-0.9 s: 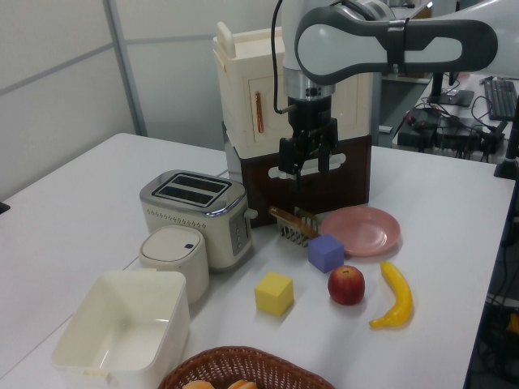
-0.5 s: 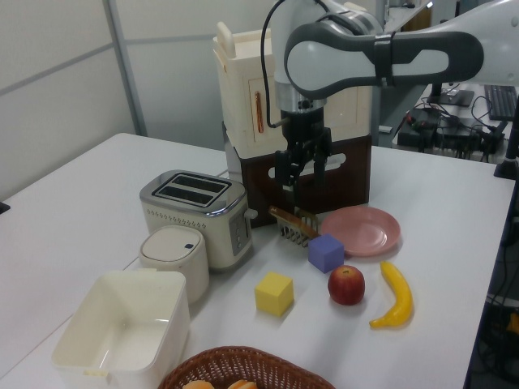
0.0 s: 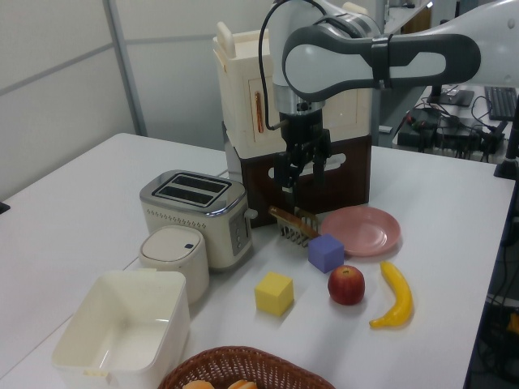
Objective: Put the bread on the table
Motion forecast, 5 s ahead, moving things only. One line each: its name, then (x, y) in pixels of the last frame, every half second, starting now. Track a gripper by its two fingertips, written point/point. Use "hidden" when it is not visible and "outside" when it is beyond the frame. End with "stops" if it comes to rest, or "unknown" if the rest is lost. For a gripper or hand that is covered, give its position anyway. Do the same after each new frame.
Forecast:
gripper: (319, 183)/(294, 202) (320, 183)/(294, 202) (320, 187)/(295, 206) (298, 208)/(275, 231) (268, 248)/(242, 277) (287, 311)/(260, 350) (290, 328)/(262, 365) (287, 356)/outside (281, 371)/outside (275, 380)/outside (270, 381)/outside

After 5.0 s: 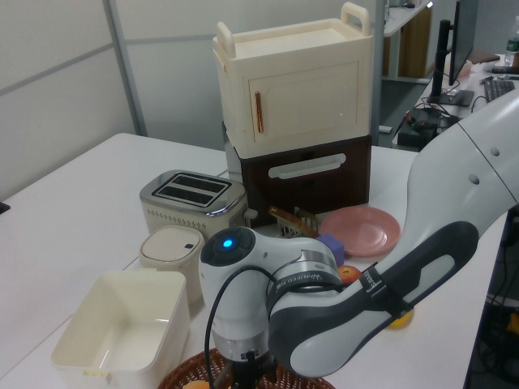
ridged orange bread roll: hidden hidden hidden hidden (245, 385) (237, 348) (236, 299) (219, 308) (232, 314) stops
gripper: (270, 382)/outside outside outside outside (239, 382)/(235, 387) (229, 323)/(223, 328) (239, 273)/(233, 278) (248, 261)/(225, 278) (258, 250)/(226, 275) (307, 186)/(276, 207) (331, 159)/(303, 175)

